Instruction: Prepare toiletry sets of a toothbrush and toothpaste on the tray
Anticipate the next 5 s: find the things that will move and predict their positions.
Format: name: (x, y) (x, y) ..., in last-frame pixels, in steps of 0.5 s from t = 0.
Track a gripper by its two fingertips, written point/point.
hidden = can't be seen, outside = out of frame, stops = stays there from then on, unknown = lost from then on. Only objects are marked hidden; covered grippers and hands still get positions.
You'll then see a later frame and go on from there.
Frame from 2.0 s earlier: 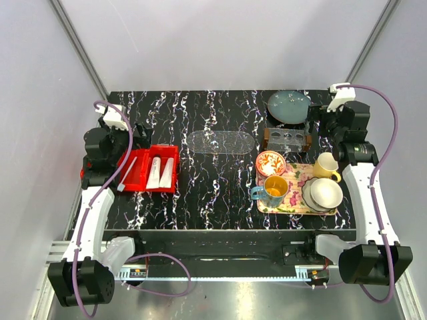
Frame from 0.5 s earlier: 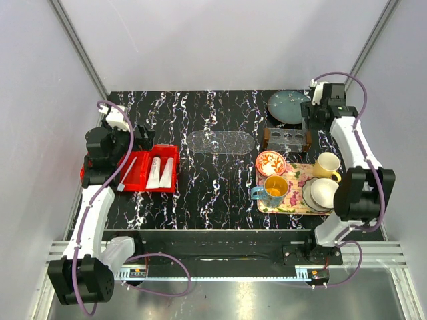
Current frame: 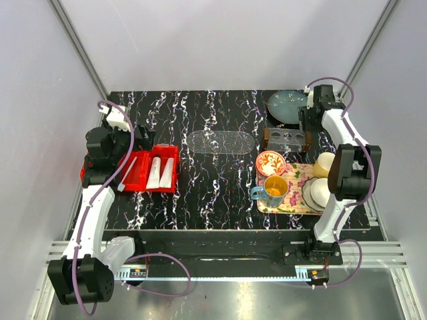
clear holder rack with wooden ends: (287, 140) (287, 140) (287, 139) (286, 139) (284, 138) (277, 135) (268, 132) (256, 130) (245, 132) (236, 134) (232, 135)
robot's right gripper: (302, 133)/(317, 131) (300, 137)/(314, 136) (300, 137)/(309, 137) (299, 138)/(308, 137) (298, 135)/(306, 135) (295, 131)/(303, 132) (292, 126)/(299, 127) (270, 127)/(277, 127) (255, 127)/(263, 127) (250, 131)/(258, 131) (245, 132)/(252, 132)

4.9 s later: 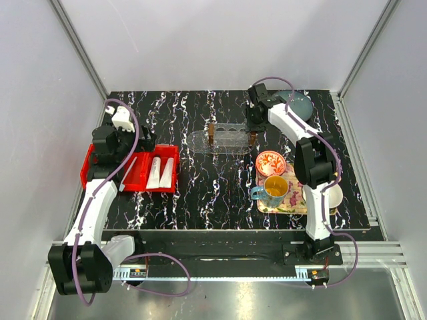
robot's left gripper: (133, 133)/(156, 136) (133, 133)/(156, 136) (133, 134)/(156, 136) (133, 134)/(156, 136) (133, 134)/(156, 136) (133, 134)/(155, 136) (133, 134)/(155, 136) (133, 134)/(155, 136) (133, 134)/(155, 136) (133, 134)/(155, 137) (120, 129)/(145, 133)
robot's right gripper: (246, 132)/(253, 132) (245, 132)/(252, 132) (245, 134)/(252, 134) (245, 135)/(253, 135) (246, 135)/(253, 136) (245, 135)/(253, 136) (245, 135)/(253, 136) (244, 135)/(254, 136) (243, 133)/(254, 133) (245, 123)/(256, 124) (253, 111)/(266, 110)

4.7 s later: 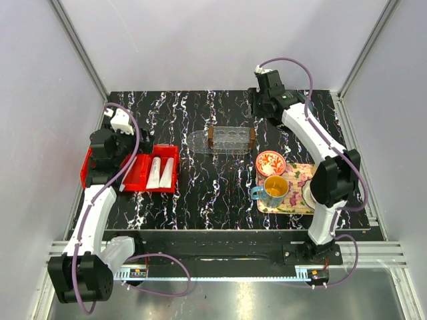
robot's left gripper: (130, 133)/(153, 137) (108, 131)/(134, 135) (85, 155)/(111, 157) (84, 160)/(104, 160) (87, 162)/(102, 159) (85, 162)/(99, 159) (89, 166)/(101, 162) (90, 166)/(101, 163) (91, 162)/(101, 160) (92, 157)/(101, 156) (96, 157)/(99, 157)
robot's right gripper: (248, 115)/(260, 114) (255, 116)/(274, 113) (265, 118)/(285, 113) (266, 124)/(284, 119) (265, 125)/(282, 120) (265, 126)/(282, 121) (263, 129)/(279, 124) (262, 129)/(278, 125) stops

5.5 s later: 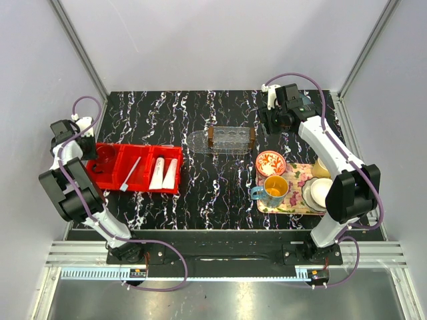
red mug: (105, 159) (101, 156) (98, 153) (114, 141) (141, 124) (167, 108) (188, 110) (192, 122) (194, 133) (194, 135) (195, 136)
robot's left gripper: (96, 158)/(98, 158) (92, 162)/(93, 162) (87, 155)/(88, 154) (92, 140)/(94, 139) (120, 112)/(122, 112) (156, 102)/(157, 102) (178, 103)/(179, 103) (185, 113)/(186, 114) (186, 128)/(187, 128) stops
robot's right gripper: (262, 133)/(276, 129) (261, 133)/(275, 129) (261, 133)/(275, 129) (261, 134)/(275, 130) (261, 135)/(275, 130) (264, 137)/(281, 131) (274, 141)/(297, 135) (275, 144)/(298, 138) stops

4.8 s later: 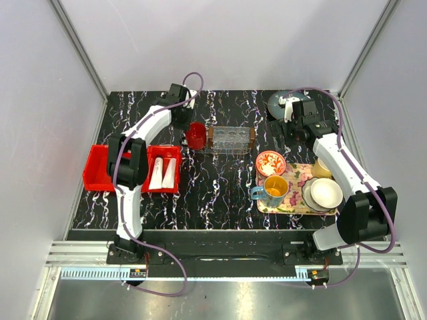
robot's left gripper: (187, 130)/(188, 131) (187, 131)/(188, 131) (187, 131)/(188, 131) (187, 130)/(189, 130) (186, 128)/(190, 130) (183, 126)/(192, 128) (165, 111)/(177, 114) (127, 132)/(141, 133) (128, 154)/(141, 156) (146, 157)/(158, 161) (156, 160)/(166, 164)

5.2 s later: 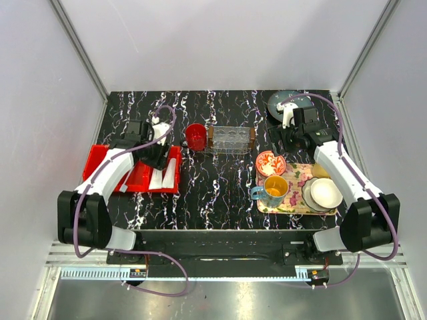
white toothpaste tube with red cap: (170, 172) (170, 172) (170, 172) (169, 172) (169, 171) (168, 171) (166, 170) (165, 169) (165, 161) (174, 142) (181, 117)
robot's left gripper: (157, 162)/(167, 167) (160, 164)/(170, 168) (163, 167)/(173, 172) (165, 169)/(174, 174) (166, 168)/(176, 173) (167, 168)/(175, 172) (168, 169)/(172, 171) (165, 166)/(169, 168) (167, 160)/(170, 162) (177, 139)/(180, 140) (180, 106)/(182, 107)
robot's right gripper: (271, 151)/(291, 144) (271, 151)/(292, 144) (271, 151)/(292, 144) (272, 151)/(292, 145) (272, 152)/(292, 145) (272, 151)/(293, 145) (272, 152)/(293, 145) (272, 152)/(293, 145) (271, 152)/(291, 145) (252, 143)/(267, 132) (221, 121)/(235, 109)

